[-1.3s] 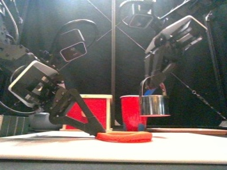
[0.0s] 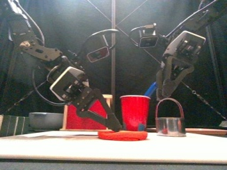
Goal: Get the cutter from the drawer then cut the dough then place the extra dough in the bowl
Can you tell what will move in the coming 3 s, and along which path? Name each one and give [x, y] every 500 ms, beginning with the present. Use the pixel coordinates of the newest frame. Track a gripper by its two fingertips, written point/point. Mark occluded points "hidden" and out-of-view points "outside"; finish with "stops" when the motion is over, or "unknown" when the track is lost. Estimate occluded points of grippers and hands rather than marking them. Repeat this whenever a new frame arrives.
orange dough: [122, 136] [123, 136] [121, 135] [106, 86] [74, 76] hidden hidden
left gripper: [120, 132]/[119, 130] [121, 134]/[123, 131] [117, 134]/[120, 132] [104, 76]/[103, 76] [73, 65]/[71, 66] [59, 86]/[54, 89] [53, 101]/[46, 105]
right gripper: [166, 98]/[159, 100] [167, 95]/[160, 98] [168, 93]/[160, 97] [167, 92]/[159, 96] [166, 92]/[159, 97] [163, 93]/[155, 97] [160, 93]/[153, 98]

